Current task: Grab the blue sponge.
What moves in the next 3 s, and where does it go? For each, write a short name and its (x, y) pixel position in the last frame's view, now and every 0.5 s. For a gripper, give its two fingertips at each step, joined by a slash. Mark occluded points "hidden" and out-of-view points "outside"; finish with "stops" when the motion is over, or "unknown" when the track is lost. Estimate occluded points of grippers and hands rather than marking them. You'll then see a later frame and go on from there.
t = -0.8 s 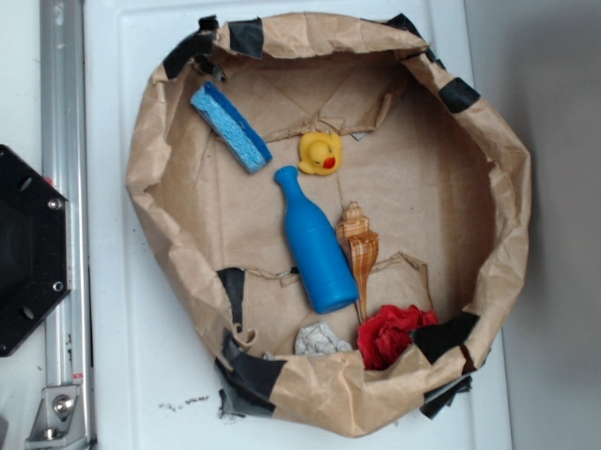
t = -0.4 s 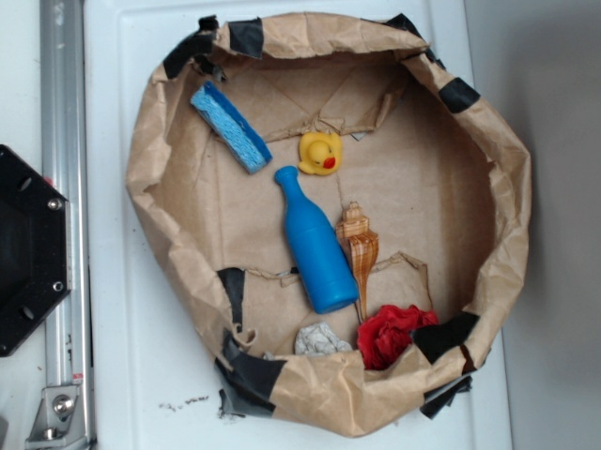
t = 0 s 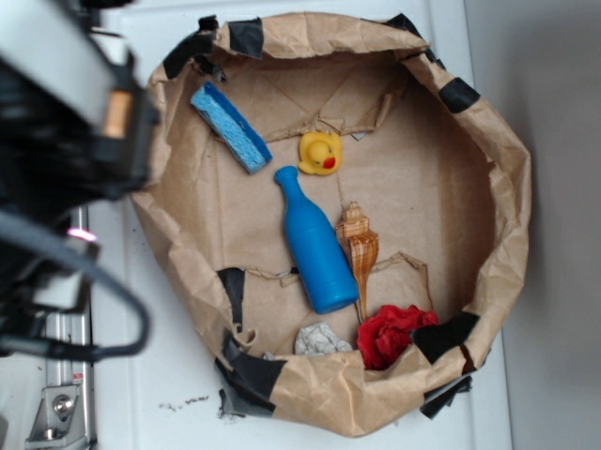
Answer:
blue sponge: (231, 127) hidden hidden hidden hidden hidden (293, 146)
black robot gripper: outside outside outside (218, 150)/(259, 114) (234, 150)/(273, 116) (254, 150)/(290, 118) (274, 150)/(307, 119)

